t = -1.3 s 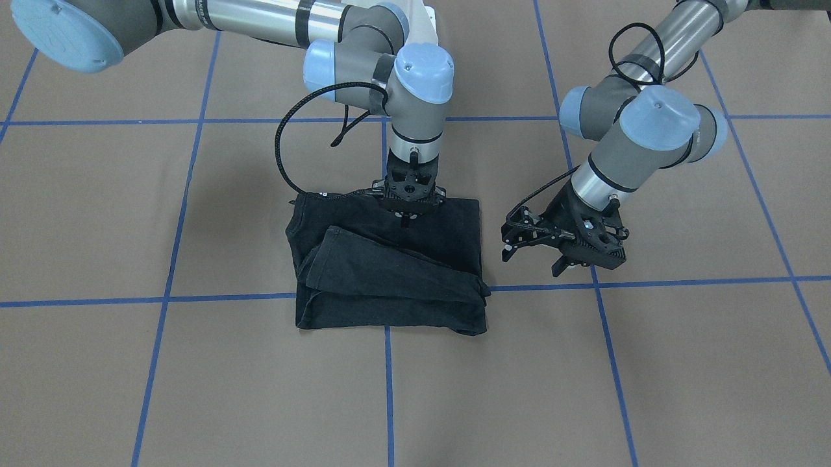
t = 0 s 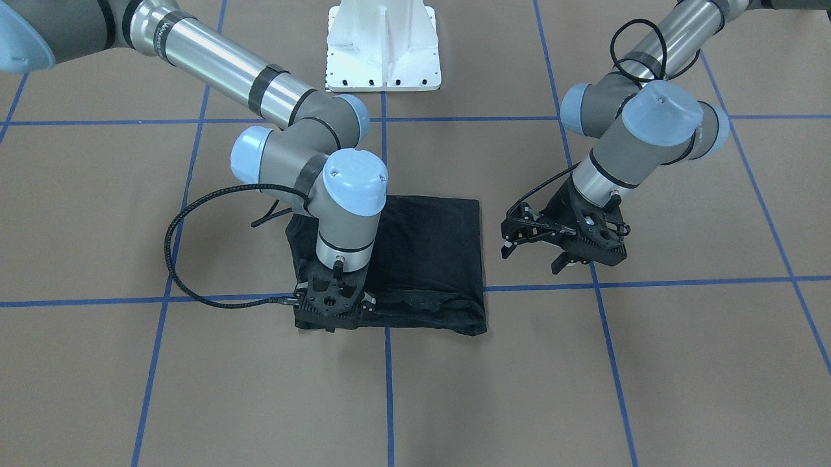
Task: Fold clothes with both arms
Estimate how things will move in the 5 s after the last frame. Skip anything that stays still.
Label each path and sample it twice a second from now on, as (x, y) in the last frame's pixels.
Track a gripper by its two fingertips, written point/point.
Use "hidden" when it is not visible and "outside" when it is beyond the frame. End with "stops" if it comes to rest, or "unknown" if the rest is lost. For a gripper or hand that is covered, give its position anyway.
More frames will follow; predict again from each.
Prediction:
robot's left gripper: (551, 271)/(505, 256) (558, 268)/(512, 254) (623, 267)/(576, 250) (761, 268)/(704, 249) outside/(815, 212) outside outside outside outside stops
robot's right gripper: (332, 326)/(332, 326) (330, 326)/(330, 326) (288, 295)/(254, 296) (129, 249)/(67, 258) outside outside stops

